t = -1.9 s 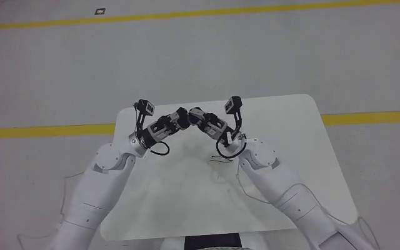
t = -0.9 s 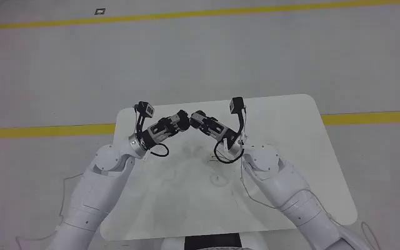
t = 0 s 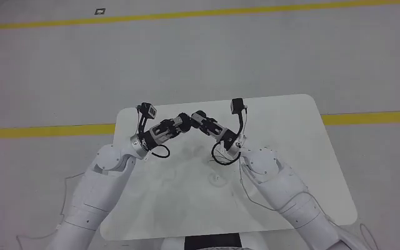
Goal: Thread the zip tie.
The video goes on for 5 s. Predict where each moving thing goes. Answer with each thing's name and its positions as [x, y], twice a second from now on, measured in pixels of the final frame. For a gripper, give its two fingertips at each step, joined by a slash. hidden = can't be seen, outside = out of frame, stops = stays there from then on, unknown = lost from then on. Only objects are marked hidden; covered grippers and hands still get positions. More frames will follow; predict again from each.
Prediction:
black zip tie: [179, 122] [179, 122] [179, 122] [177, 125] [162, 130] [152, 132] [151, 135] stops
robot's left gripper: [190, 119]/[188, 116] [189, 118]/[189, 118] [188, 119]/[188, 119] [185, 124]/[185, 124] [170, 126]/[170, 126] [163, 130]/[163, 129] [159, 133]/[159, 133] stops
robot's right gripper: [192, 115]/[192, 115] [191, 116]/[191, 116] [195, 111]/[196, 116] [203, 111]/[202, 121] [203, 111]/[202, 121] [203, 111]/[202, 121] [203, 111]/[202, 121] [203, 111]/[202, 121] [211, 126]/[218, 131] [200, 155]/[217, 149] [202, 166]/[220, 140]

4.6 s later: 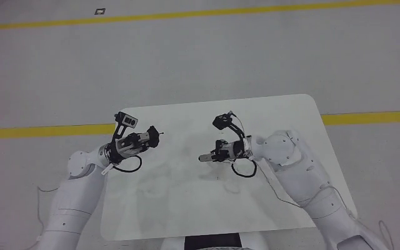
robot's right gripper: [199, 160]/[218, 148] [201, 165]/[220, 140] [207, 169]/[220, 139] [208, 176]/[218, 145] [212, 170]/[222, 140] [220, 159]/[222, 154] [219, 163]/[222, 157] [218, 165]/[221, 158] [218, 164]/[220, 160] stops

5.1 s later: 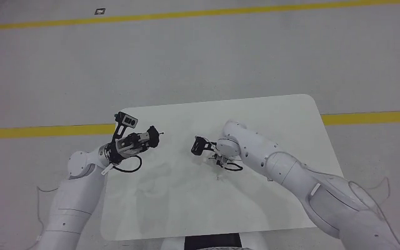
black zip tie: [151, 136] [151, 136] [151, 136] [151, 136] [151, 136] [153, 132] [157, 127] [161, 121] [165, 121] [169, 120] [169, 120]
black zip tie: [219, 159] [217, 156] [210, 145] [201, 130] [191, 115] [188, 106] [191, 102] [193, 97] [191, 101] [189, 103] [188, 103]
robot's left gripper: [159, 133]/[159, 133] [159, 133]/[159, 133] [159, 133]/[159, 133] [159, 133]/[159, 133] [159, 133]/[159, 133] [160, 133]/[159, 132] [163, 122]/[163, 122] [168, 118]/[168, 118] [176, 118]/[176, 117] stops
robot's right gripper: [219, 161]/[220, 161] [218, 159]/[218, 158] [211, 146]/[211, 146] [209, 146]/[209, 146] [191, 112]/[191, 112] [187, 110]/[187, 110] [192, 100]/[192, 100] [193, 98]/[193, 98] [187, 104]/[188, 104] [188, 103]/[188, 103] [185, 103]/[185, 103]

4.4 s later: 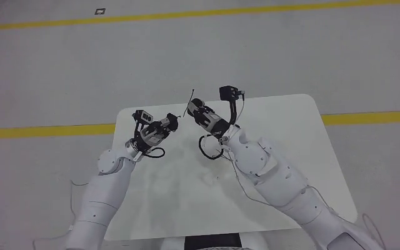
black zip tie: [189, 103] [188, 103] [187, 103] [186, 103] [186, 104] [185, 105] [185, 105] [186, 106] [186, 107] [183, 109] [183, 110]
robot's right gripper: [188, 104]/[188, 104] [185, 103]/[186, 103] [186, 102]/[186, 102] [185, 103]/[185, 103] [186, 103]/[186, 103] [185, 105]/[186, 105] [188, 106]/[189, 106] [185, 108]/[185, 108] [186, 107]/[187, 107] [183, 109]/[184, 109] [181, 111]/[182, 111]

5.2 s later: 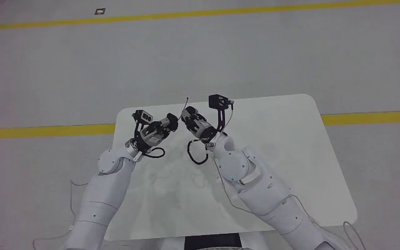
black zip tie: [169, 120] [169, 120] [169, 120] [169, 120] [157, 116] stops
black zip tie: [183, 110] [183, 109] [184, 108] [186, 108] [174, 102] [173, 103] [174, 103] [173, 103] [173, 105] [172, 107] [172, 108]
robot's left gripper: [176, 117]/[176, 117] [176, 117]/[176, 117] [176, 117]/[176, 117] [176, 117]/[176, 117] [164, 114]/[164, 114] stops
robot's right gripper: [182, 111]/[183, 111] [180, 113]/[180, 113] [175, 113]/[199, 113] [180, 110]/[204, 112] [181, 118]/[212, 107] [178, 121]/[210, 106] [172, 116]/[197, 109] [170, 106]/[179, 104] [171, 101]/[174, 100] [171, 102]/[171, 102] [169, 106]/[170, 106]

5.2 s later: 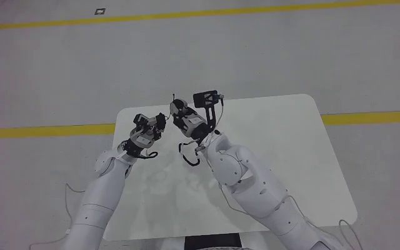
black zip tie: [159, 118] [159, 118] [159, 118] [159, 117] [148, 109] [151, 108] [153, 106] stops
black zip tie: [172, 108] [171, 111] [171, 109] [172, 108] [156, 93] [158, 92] stops
robot's left gripper: [165, 116]/[165, 116] [165, 116]/[165, 116] [165, 116]/[165, 116] [165, 116]/[165, 116] [153, 106]/[153, 105] [156, 105]/[156, 105] [159, 104]/[158, 103] stops
robot's right gripper: [170, 104]/[171, 104] [169, 108]/[170, 108] [169, 109]/[169, 109] [170, 114]/[201, 98] [173, 119]/[209, 95] [169, 121]/[204, 90] [165, 119]/[200, 87] [165, 114]/[186, 94] [160, 114]/[175, 99] [160, 109]/[172, 98] [163, 103]/[167, 100]

